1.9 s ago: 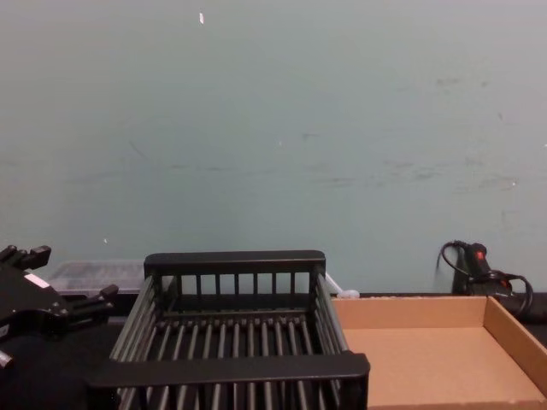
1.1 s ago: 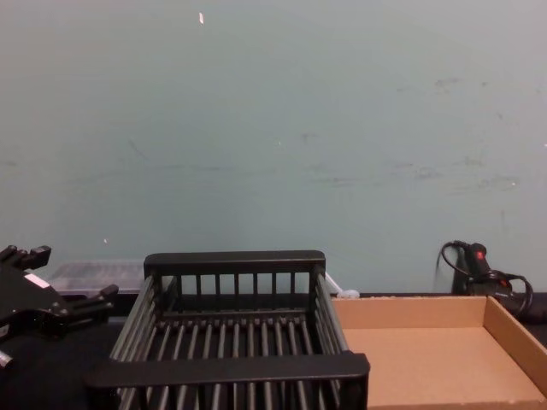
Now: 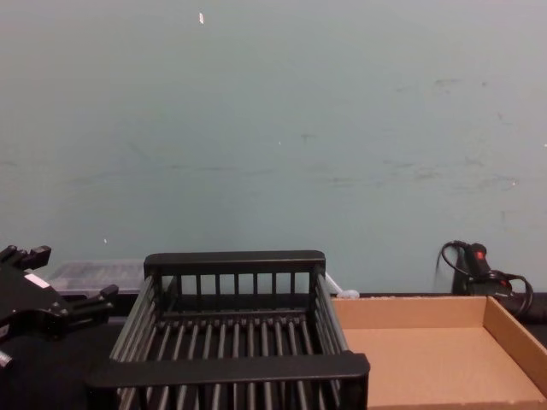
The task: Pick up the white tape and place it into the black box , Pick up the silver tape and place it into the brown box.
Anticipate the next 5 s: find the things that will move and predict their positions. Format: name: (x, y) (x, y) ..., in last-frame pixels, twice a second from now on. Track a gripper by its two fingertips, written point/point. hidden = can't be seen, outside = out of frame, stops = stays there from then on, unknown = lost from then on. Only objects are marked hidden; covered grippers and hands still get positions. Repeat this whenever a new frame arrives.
silver tape roll: hidden hidden hidden (542, 386) (534, 357) (526, 354) (519, 350) (518, 377) (518, 384) stops
right gripper: outside outside outside outside outside outside (527, 331)/(538, 323) (514, 333)/(543, 317) (505, 335)/(545, 314) (500, 337)/(545, 311) (490, 342)/(540, 313)

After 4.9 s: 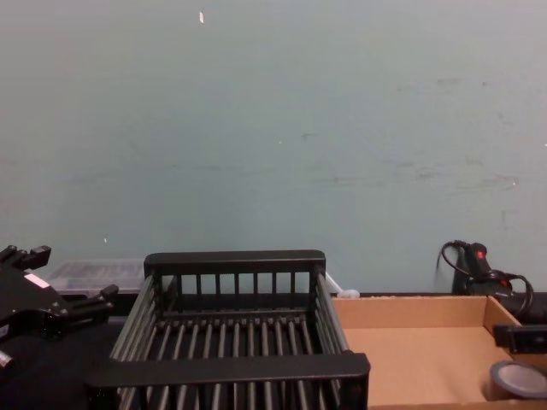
right gripper: (497, 337)/(545, 309) (462, 362)/(515, 328) (481, 381)/(532, 369) outside outside outside outside outside outside outside outside

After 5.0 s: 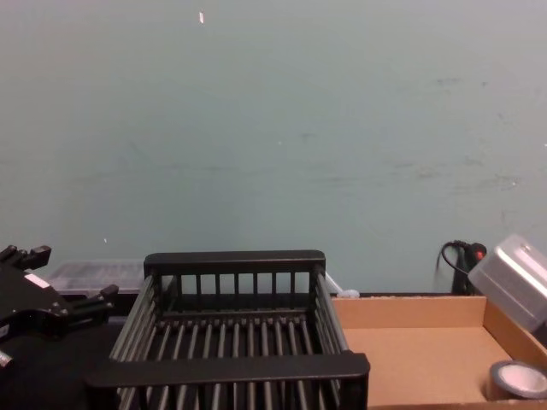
white tape roll: hidden hidden hidden hidden hidden hidden hidden (446, 392) (466, 356) (429, 329) (378, 311)
right gripper: outside outside outside outside outside outside outside (476, 382)/(485, 374) (485, 331)/(493, 324) (447, 304)/(455, 298) (396, 286)/(404, 279)

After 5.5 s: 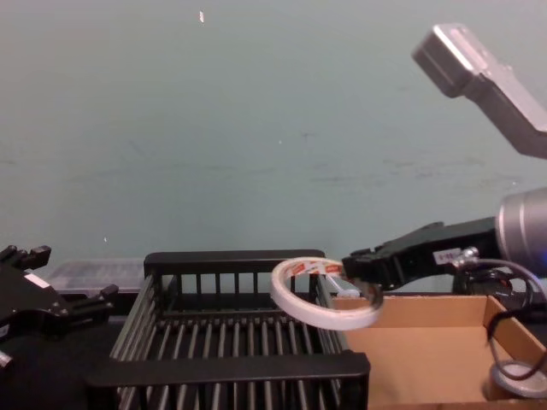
white tape roll: (327, 293) (305, 288) (293, 285) (294, 351) (294, 367) stops
right gripper: (344, 268)/(353, 261) (324, 264)/(332, 257) (312, 261)/(321, 254) (302, 267)/(328, 250) (291, 272)/(339, 244) (336, 266)/(393, 235) (394, 256)/(458, 224) (436, 281)/(505, 251) (451, 294)/(522, 265) stops

